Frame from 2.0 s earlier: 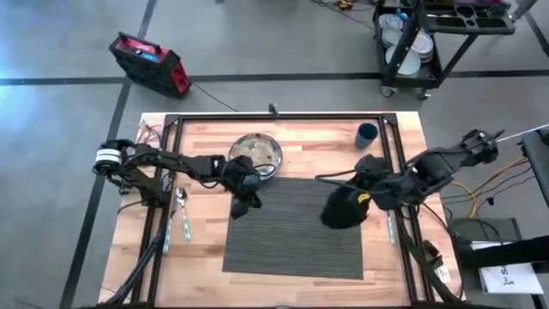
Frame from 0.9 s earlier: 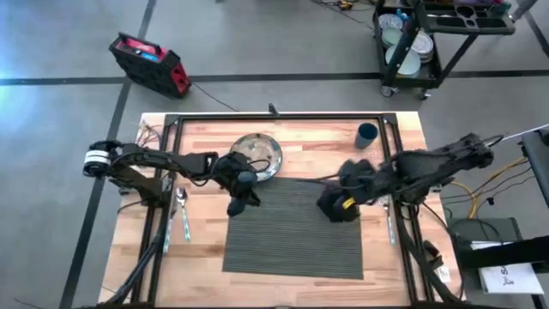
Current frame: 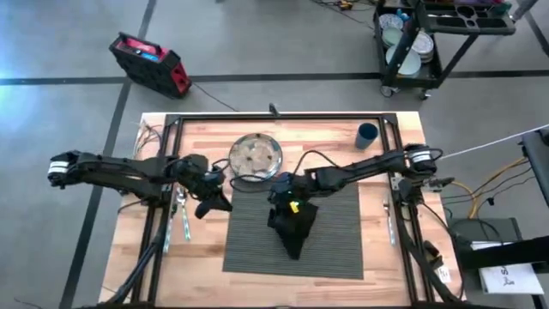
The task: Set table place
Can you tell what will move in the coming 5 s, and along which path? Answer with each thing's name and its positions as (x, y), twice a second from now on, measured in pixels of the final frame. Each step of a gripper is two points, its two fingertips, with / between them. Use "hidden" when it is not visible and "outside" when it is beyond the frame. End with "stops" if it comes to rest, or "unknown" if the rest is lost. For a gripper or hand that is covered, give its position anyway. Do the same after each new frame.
black cloth napkin: (293, 227) (276, 227) (271, 229) (268, 230) stops
left gripper: (199, 218)/(231, 210) (192, 217)/(227, 209) (195, 217)/(229, 208) (206, 219)/(238, 210) (227, 226)/(254, 216) (239, 230)/(260, 218) (240, 230)/(259, 220) (240, 230)/(258, 221) (236, 227)/(256, 218) (225, 227)/(249, 215) (223, 236)/(244, 223)
right gripper: (284, 220)/(289, 221) (265, 211)/(270, 213) (265, 210)/(270, 211) (277, 213)/(282, 215) (297, 222)/(303, 227) (294, 226)/(303, 236) (288, 226)/(301, 237) (287, 226)/(300, 238) (284, 224)/(295, 236) (282, 221)/(293, 234) (286, 222)/(297, 235)

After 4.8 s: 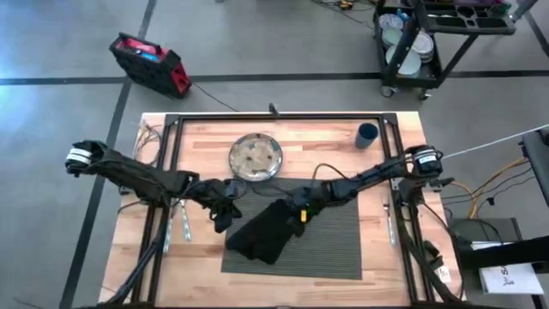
black cloth napkin: (265, 231) (265, 231) (265, 231) (265, 232) (264, 231) (262, 225) (261, 211) stops
left gripper: (218, 233)/(241, 217) (231, 242)/(249, 231) (232, 243)/(244, 236) (233, 245)/(240, 240) (234, 240)/(238, 238) (222, 235)/(227, 233) (225, 235)/(241, 228) (232, 228)/(251, 221) (236, 221)/(256, 215) (235, 229)/(255, 221) (237, 238)/(256, 227)
right gripper: (287, 221)/(298, 235) (286, 222)/(296, 234) (285, 225)/(293, 234) (285, 228)/(291, 234) (280, 221)/(285, 225) (274, 190)/(279, 193) (275, 191)/(286, 200) (273, 207)/(285, 220) (272, 221)/(285, 235) (271, 211)/(282, 222) (274, 210)/(286, 221)

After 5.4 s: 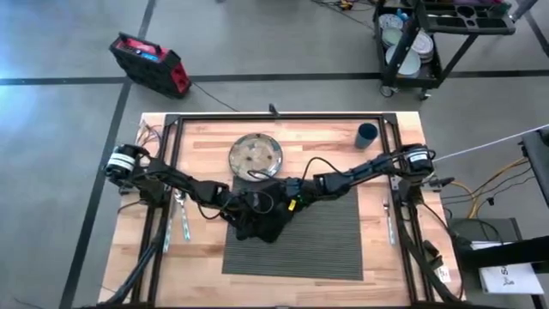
left gripper: (240, 239)/(256, 231) (241, 239)/(256, 232) (241, 240)/(256, 233) (242, 241)/(257, 233) (245, 242)/(258, 236) (251, 244)/(260, 239) (255, 244)/(261, 239) (249, 230)/(256, 227) (248, 223)/(255, 220) stops
right gripper: (276, 214)/(283, 221) (273, 215)/(279, 221) (270, 215)/(277, 220) (271, 216)/(279, 222) (272, 213)/(279, 219) (273, 212)/(280, 218) (273, 210)/(280, 215) (272, 200)/(279, 206) (271, 192)/(278, 197) (270, 185)/(277, 190) (270, 185)/(277, 190)

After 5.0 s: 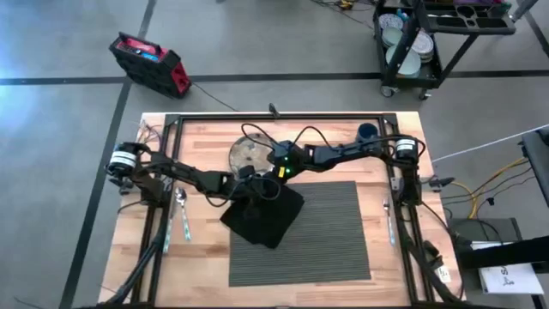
left gripper: (249, 219)/(256, 217) (249, 218)/(256, 216) (249, 217)/(256, 216) (248, 215)/(256, 212) (243, 203)/(259, 198) (230, 210)/(252, 202) (226, 222)/(247, 213) (232, 231)/(250, 222) (236, 235)/(252, 226) (238, 235)/(254, 227) (242, 232)/(257, 224)
right gripper: (270, 185)/(277, 190) (270, 185)/(277, 189) (270, 185)/(277, 190) (271, 185)/(280, 191) (268, 202)/(280, 212) (266, 216)/(280, 227) (267, 220)/(279, 231) (268, 223)/(279, 232) (272, 229)/(283, 238) (276, 238)/(289, 248) (279, 243)/(293, 254)

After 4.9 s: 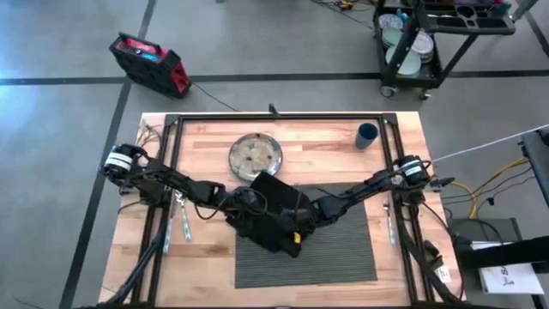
black cloth napkin: (269, 211) (269, 211) (269, 211) (269, 211) (269, 211) (269, 211) (269, 211) (273, 210) (289, 206) (306, 211) (324, 235)
left gripper: (240, 236)/(255, 228) (247, 215)/(264, 208) (249, 191)/(265, 179) (247, 188)/(262, 177) (247, 187)/(260, 179) (249, 188)/(257, 182) (253, 189)/(258, 185) (260, 196)/(266, 192) (270, 206)/(276, 202) (284, 214)/(289, 210) (304, 233)/(307, 229)
right gripper: (280, 245)/(294, 256) (275, 239)/(290, 249) (279, 239)/(294, 249) (280, 239)/(295, 250) (281, 239)/(295, 251) (282, 238)/(297, 250) (291, 233)/(305, 248) (317, 225)/(328, 242) (341, 221)/(350, 239) (354, 212)/(364, 233) (360, 203)/(372, 227)

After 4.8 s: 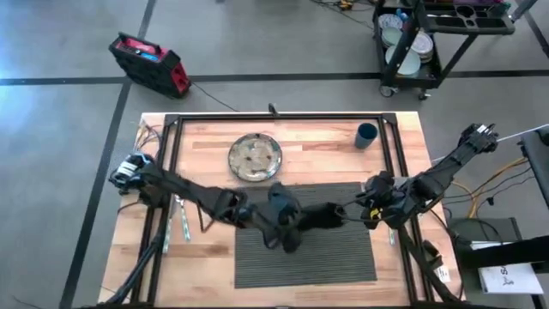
black cloth napkin: (316, 217) (311, 231) (297, 221) (298, 212) (298, 213) (300, 214) (303, 216) (307, 218) stops
left gripper: (293, 218)/(297, 214) (300, 223)/(305, 219) (294, 204)/(299, 201) (289, 193)/(295, 190) (291, 193)/(297, 190) (297, 194)/(303, 191) (305, 197)/(311, 194) (312, 198)/(318, 195) (317, 199)/(323, 196) (313, 201)/(328, 195) (299, 205)/(324, 198)
right gripper: (359, 205)/(371, 228) (359, 198)/(371, 224) (356, 192)/(366, 219) (354, 188)/(360, 214) stops

